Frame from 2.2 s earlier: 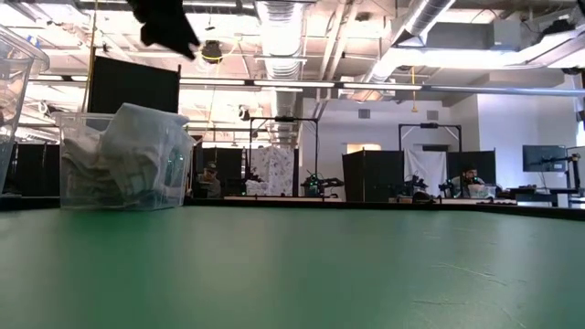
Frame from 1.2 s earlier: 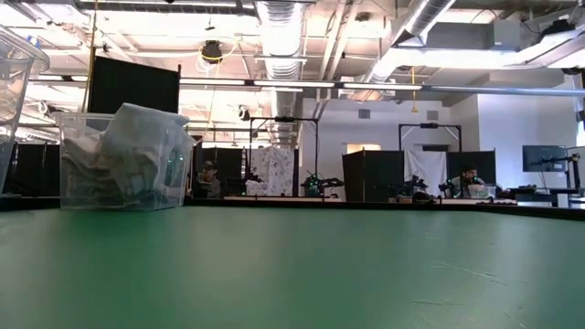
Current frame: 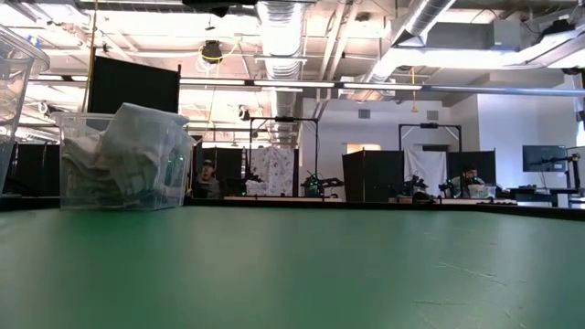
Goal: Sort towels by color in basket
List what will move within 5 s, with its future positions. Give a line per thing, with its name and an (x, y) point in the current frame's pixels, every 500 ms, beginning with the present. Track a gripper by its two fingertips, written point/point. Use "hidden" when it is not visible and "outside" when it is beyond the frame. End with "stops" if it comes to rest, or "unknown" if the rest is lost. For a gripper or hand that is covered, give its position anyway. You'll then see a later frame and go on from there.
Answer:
folded tan towel: hidden hidden (563, 219) (459, 199) (354, 130) (264, 67) (200, 49) (159, 60) (140, 84) (138, 107) (122, 125)
robot's left gripper: outside outside (249, 4)/outside (236, 51)/(212, 42) (195, 0)/outside (161, 19)/(142, 2) (129, 59)/(114, 52) (107, 66)/(94, 59) (102, 67)/(90, 58) stops
robot's right gripper: outside outside outside (500, 223)/(497, 222) (349, 140)/(348, 141) (285, 67)/(285, 68) (216, 57)/(217, 58) (173, 66)/(175, 67) (154, 92)/(156, 94) (158, 103)/(166, 110) (160, 79)/(170, 88)

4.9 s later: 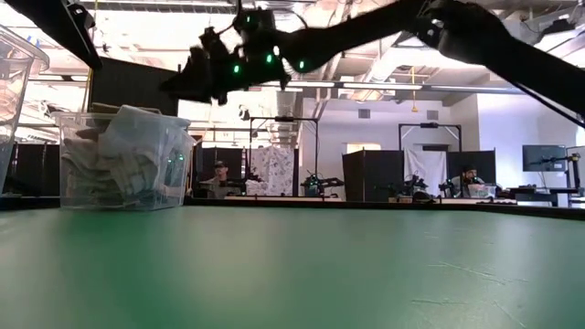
folded tan towel: hidden hidden hidden hidden hidden hidden hidden hidden (396, 187) (237, 134) (218, 96)
robot's left gripper: (100, 67)/(88, 57) (116, 49)/(101, 34) (139, 13)/outside (165, 21)/(143, 5) (198, 21)/(174, 11) (212, 2)/outside outside outside (195, 11)/outside (177, 2)/outside (168, 21)/(151, 13)
robot's right gripper: (158, 87)/(168, 97) (202, 64)/(206, 77) (363, 35)/(347, 69) outside/(523, 65) outside outside outside outside (392, 197)/(390, 195) (252, 142)/(253, 141) (220, 73)/(221, 73)

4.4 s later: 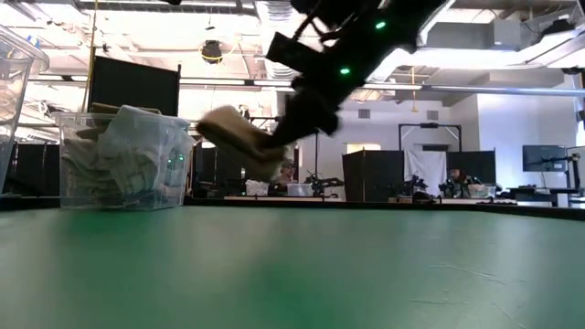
folded tan towel: (240, 142) (222, 103) (204, 65) (185, 50) (167, 71) (158, 85) (147, 102) (142, 110) stops
robot's left gripper: outside (169, 20)/(150, 12) (159, 36)/(143, 30) (151, 43)/(135, 36) (130, 60)/(118, 55) (129, 59)/(117, 54) (130, 59)/(117, 54) (130, 59)/(117, 53) (137, 48)/(126, 43) (135, 28)/(127, 20) (127, 48)/(113, 37)
robot's right gripper: (266, 152)/(267, 151) (225, 88)/(226, 88) (220, 41)/(221, 42) (193, 49)/(194, 49) (169, 81)/(171, 82) (170, 92)/(171, 93) (170, 98)/(174, 100) (168, 98)/(176, 103) (182, 81)/(189, 87) (242, 47)/(242, 56) outside/(305, 10)

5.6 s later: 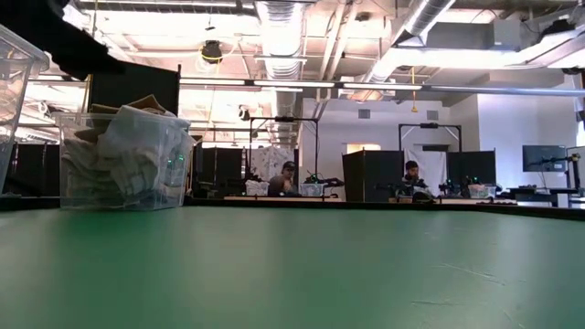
robot's left gripper: (125, 67)/(108, 53) (133, 71)/(118, 58) (144, 81)/(132, 70) (152, 87)/(143, 75) (154, 83)/(144, 72) (154, 82)/(144, 73) (155, 77)/(144, 70) (155, 77)/(144, 70) (154, 77)/(143, 69) stops
robot's right gripper: outside outside outside outside outside/(478, 13) (473, 0)/(467, 19) (468, 1)/(464, 20) (468, 1)/(464, 20) (468, 1)/(464, 20) (470, 9)/(467, 26) (479, 19)/(473, 35)

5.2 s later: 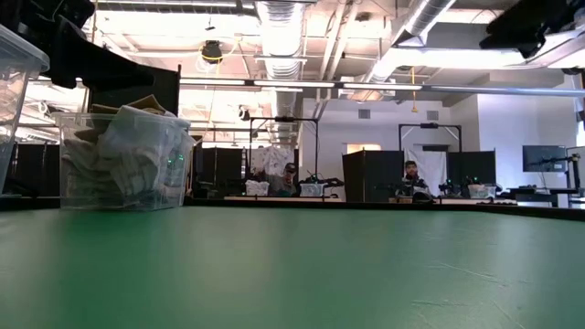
robot's left gripper: (152, 81)/(137, 72) (155, 79)/(142, 70) (162, 53)/(149, 38) (161, 43)/(146, 26) (158, 54)/(141, 38) (158, 55)/(141, 38) (153, 92)/(136, 77) (146, 114)/(134, 93) stops
robot's right gripper: (483, 28)/(476, 44) (499, 31)/(488, 50) (489, 35)/(479, 53) (484, 37)/(474, 53) (480, 51)/(472, 66) stops

